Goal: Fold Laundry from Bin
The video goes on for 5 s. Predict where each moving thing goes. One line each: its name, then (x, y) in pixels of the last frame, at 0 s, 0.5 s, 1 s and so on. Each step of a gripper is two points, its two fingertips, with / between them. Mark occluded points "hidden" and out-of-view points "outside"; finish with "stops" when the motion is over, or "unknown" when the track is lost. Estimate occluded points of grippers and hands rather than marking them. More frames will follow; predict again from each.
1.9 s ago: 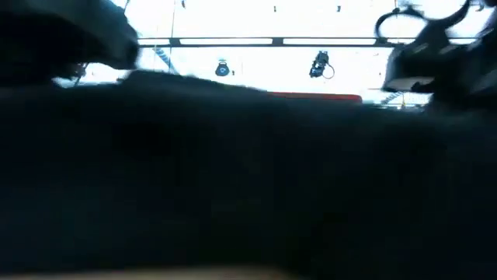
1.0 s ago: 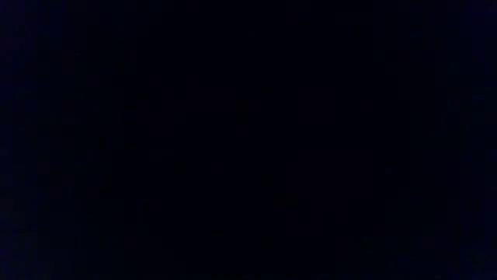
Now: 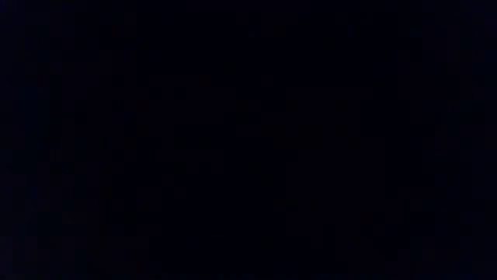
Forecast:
robot's left gripper: (116, 80)/(72, 73) (106, 104)/(64, 101) (79, 49)/(24, 36) outside (138, 55)/(113, 48) (171, 93)/(154, 91) (221, 137)/(215, 140) (198, 154)/(192, 154) (208, 149)/(203, 147) stops
robot's right gripper: (261, 134)/(269, 144) (222, 154)/(231, 153) (203, 84)/(203, 87) outside outside outside/(356, 46) (391, 144)/(378, 139) (364, 159)/(354, 155) (356, 192)/(341, 180) (356, 186)/(339, 174) (355, 192)/(337, 176)

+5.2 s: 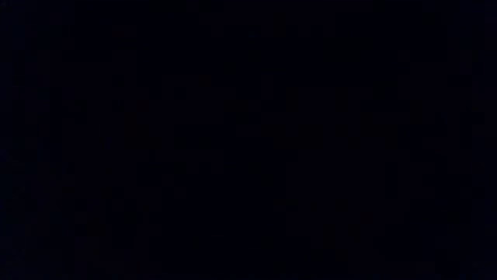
black garment: (248, 140) (248, 140) (278, 148) (278, 148) (278, 148) (278, 148) (278, 148) (279, 148) (286, 149) (301, 146) (301, 146)
robot's right gripper: (344, 186)/(331, 172) (328, 174)/(327, 173) (344, 152)/(344, 152) (337, 158)/(333, 153) (338, 166)/(324, 151) (339, 177)/(322, 159) (342, 183)/(327, 169) (341, 189)/(337, 186) (321, 139)/(321, 139) (337, 158)/(337, 157) (338, 153)/(332, 143)

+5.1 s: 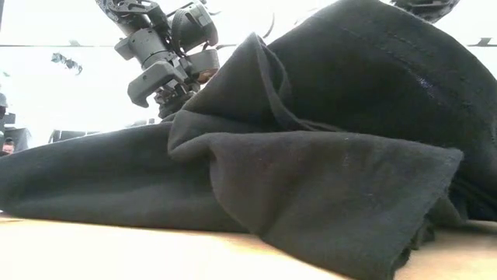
robot's left gripper: (212, 150)/(207, 149) (213, 150)/(208, 149) (209, 152)/(204, 151) (208, 153)/(203, 152) (222, 106)/(216, 104) (254, 90)/(249, 88) (263, 123)/(258, 128) (267, 145)/(262, 152) (268, 144)/(268, 145) (225, 115)/(225, 115) (182, 142)/(182, 142)
robot's right gripper: (337, 152)/(329, 140) (334, 179)/(320, 164) (322, 165)/(321, 164) (311, 58)/(311, 58) (319, 41)/(319, 41) (309, 89)/(309, 89) (304, 86)/(304, 86) (301, 83)/(301, 83) (303, 85)/(302, 85) (319, 98)/(320, 98) (324, 132)/(323, 129)

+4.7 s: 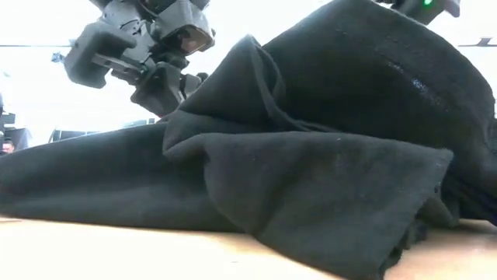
black garment: (297, 146) (291, 147) (289, 148) (289, 148) (289, 148) (277, 149) (266, 152) (245, 161) (248, 159) stops
robot's left gripper: (193, 134)/(193, 134) (182, 144)/(182, 144) (191, 150)/(190, 150) (195, 149)/(194, 149) (196, 148)/(195, 148) (177, 155)/(176, 155) (184, 133)/(183, 133) (212, 131)/(212, 131) (226, 133)/(226, 133) (229, 138)/(228, 138) (223, 114)/(223, 114)
robot's right gripper: (322, 109)/(322, 109) (323, 124)/(322, 116) (353, 119)/(344, 117) (311, 160)/(301, 146) (302, 169)/(298, 162) (282, 108)/(282, 108) (270, 118)/(271, 118) (268, 129)/(269, 129) (279, 139)/(287, 139) (280, 142)/(287, 141) (292, 129)/(299, 131)

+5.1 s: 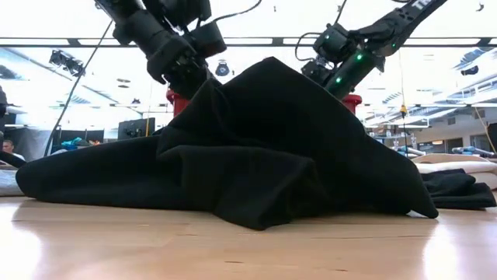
black garment: (248, 158) (248, 158) (248, 158) (248, 158) (248, 158) (244, 159) (239, 160) (234, 161) stops
robot's left gripper: (226, 116)/(225, 116) (225, 137)/(225, 137) (215, 143)/(215, 143) (214, 142)/(214, 142) (212, 143)/(212, 143) (222, 107)/(221, 107) (224, 81)/(224, 81) (216, 135)/(216, 135) (213, 147)/(213, 147) stops
robot's right gripper: (294, 126)/(302, 128) (292, 124)/(296, 129) (273, 122)/(275, 122) (243, 148)/(241, 145) (235, 156)/(234, 155) (246, 126)/(246, 126) (258, 104)/(258, 104) (263, 141)/(263, 141) (270, 147)/(271, 146) (276, 137)/(276, 137) (269, 138)/(272, 133)

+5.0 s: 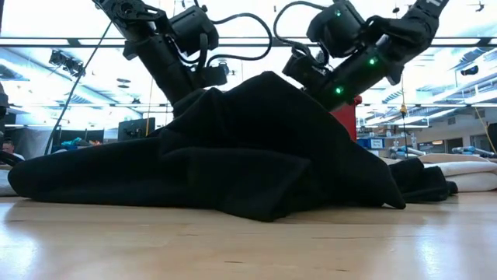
black garment: (231, 163) (231, 163) (231, 163) (232, 163) (234, 163) (234, 163) (234, 163) (234, 163) (225, 147) (209, 135) (202, 142)
robot's left gripper: (217, 144)/(217, 144) (220, 142)/(220, 142) (220, 142)/(220, 142) (220, 142)/(220, 142) (219, 146)/(219, 146) (218, 137)/(219, 143) (226, 100)/(219, 91) (240, 123)/(230, 109) (221, 102)/(212, 95) outside outside
robot's right gripper: (269, 138)/(271, 134) (271, 167)/(274, 160) (278, 143)/(279, 142) (329, 168)/(331, 168) (323, 178)/(326, 176) (314, 144)/(320, 142) (308, 104)/(311, 109) (319, 76)/(323, 84) (315, 87)/(319, 96) outside/(313, 15) (300, 35)/(313, 37)

